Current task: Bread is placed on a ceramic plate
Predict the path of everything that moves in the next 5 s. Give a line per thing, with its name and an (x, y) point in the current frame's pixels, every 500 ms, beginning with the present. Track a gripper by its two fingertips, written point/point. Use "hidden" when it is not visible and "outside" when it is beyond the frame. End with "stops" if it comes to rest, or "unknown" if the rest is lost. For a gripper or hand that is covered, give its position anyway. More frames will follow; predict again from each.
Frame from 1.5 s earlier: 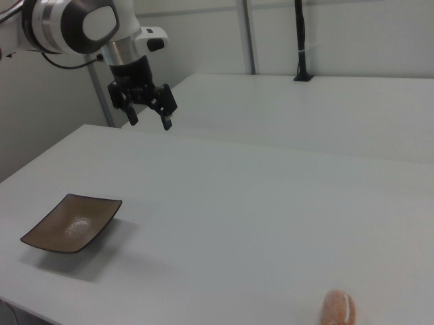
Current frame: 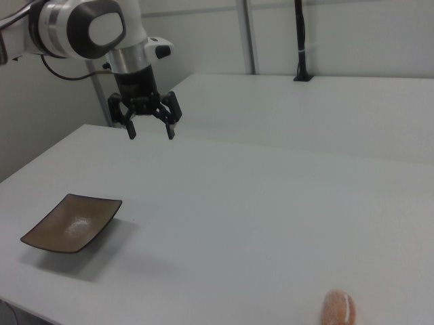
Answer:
small bread roll: (338, 314) (338, 314) (338, 314) (338, 314) (338, 314) (338, 314) (338, 314) (336, 315) (333, 313) (327, 308) (265, 257)
gripper: (171, 138)/(135, 138) (193, 149)/(155, 149) (252, 158)/(209, 161) (315, 204)/(269, 208) (339, 252)/(294, 254) (354, 286)/(310, 287) (355, 304)/(311, 304) (359, 315)/(317, 316) (351, 319)/(326, 320) (342, 314)/(332, 314) (287, 245)/(277, 245)

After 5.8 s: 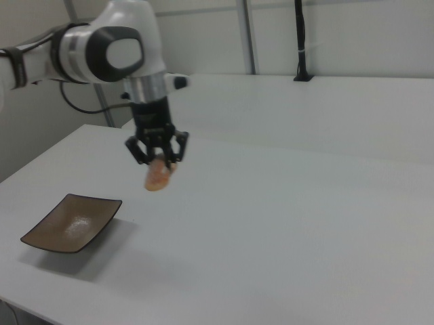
small bread roll: (160, 173) (132, 182) (103, 191) (76, 200) (74, 215) (73, 222) (73, 224) stops
gripper: (172, 178)/(164, 179) (116, 168)/(108, 169) (93, 178)/(84, 179) (86, 204)/(77, 205) (80, 222)/(71, 223) (84, 229)/(71, 230) (89, 225)/(60, 228) (88, 216)/(60, 218) (91, 167)/(62, 169) (105, 136)/(77, 136) (136, 133)/(110, 126)

